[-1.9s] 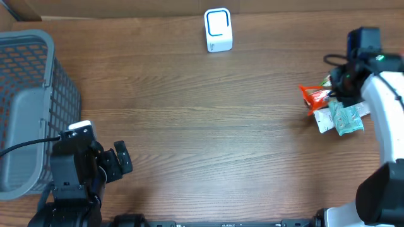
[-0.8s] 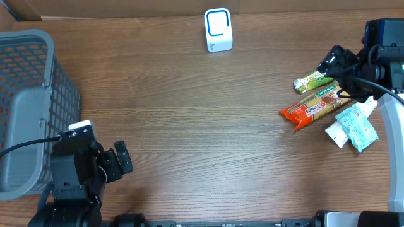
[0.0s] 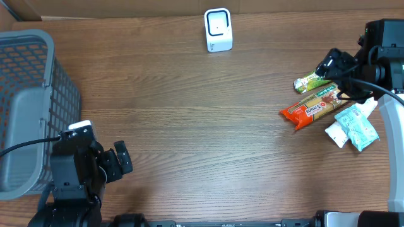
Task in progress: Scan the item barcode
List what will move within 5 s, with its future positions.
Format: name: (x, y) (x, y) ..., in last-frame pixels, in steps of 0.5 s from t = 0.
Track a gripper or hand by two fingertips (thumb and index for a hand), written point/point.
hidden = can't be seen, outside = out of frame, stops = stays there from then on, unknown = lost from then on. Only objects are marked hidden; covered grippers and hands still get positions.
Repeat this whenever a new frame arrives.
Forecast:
robot's left gripper: (80, 157)/(119, 145) (80, 157)/(119, 145) (80, 157)/(119, 145) (80, 157)/(119, 145) (80, 157)/(119, 145) (80, 157)/(119, 145) (80, 157)/(119, 145) (80, 157)/(119, 145) (82, 120)/(121, 111) (102, 135)/(136, 129) (104, 137)/(138, 131)
robot's right gripper: (318, 68)/(344, 86) (340, 78)/(379, 93) (362, 92)/outside (319, 91)/(363, 84) (293, 127)/(329, 116) (288, 134)/(322, 124) stops

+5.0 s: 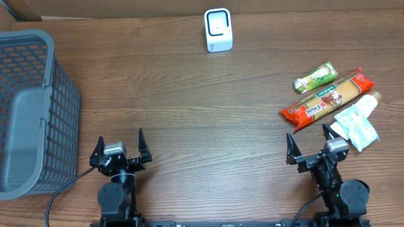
orange spaghetti packet: (327, 99) (327, 99) (327, 99) (327, 99) (327, 99) (327, 99) (327, 99) (324, 101) (321, 102) (322, 103) (347, 142)
green snack pouch: (316, 78) (316, 78) (316, 78) (316, 78) (316, 78) (316, 78) (316, 78) (316, 78) (316, 78) (331, 88) (363, 129)
white tube with gold cap: (354, 118) (354, 118) (354, 118) (354, 118) (354, 118) (354, 117) (353, 116) (343, 111) (334, 106) (336, 103) (370, 147)
light teal packet: (357, 127) (357, 127) (357, 127) (357, 127) (356, 128) (355, 128) (352, 127) (339, 117) (325, 106) (326, 101) (360, 142)
human hand: outside outside outside outside outside outside (343, 133)/(350, 96) (337, 124)/(335, 94) (331, 116)/(319, 91) (331, 117)/(326, 88) (362, 159)/(361, 129)

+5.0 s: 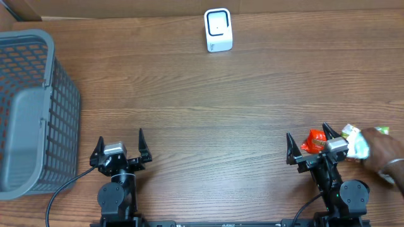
orange spaghetti packet: (349, 144) (360, 140) hidden hidden hidden hidden (22, 133) (35, 139) stops
green snack pouch: (365, 132) (378, 130) hidden hidden hidden hidden hidden hidden (14, 144) stops
white tube with gold cap: (372, 150) (375, 150) hidden hidden hidden hidden (20, 112) (32, 119) (38, 117) (58, 113) (58, 113)
light teal packet: (362, 145) (365, 146) hidden hidden hidden hidden hidden hidden (56, 131) (58, 136) (58, 136)
human hand: (364, 162)/(363, 132) (366, 165)/(372, 132) outside outside outside outside (9, 112)/(26, 120) (19, 117)/(35, 124) (24, 117)/(37, 124) (20, 114)/(32, 121) outside

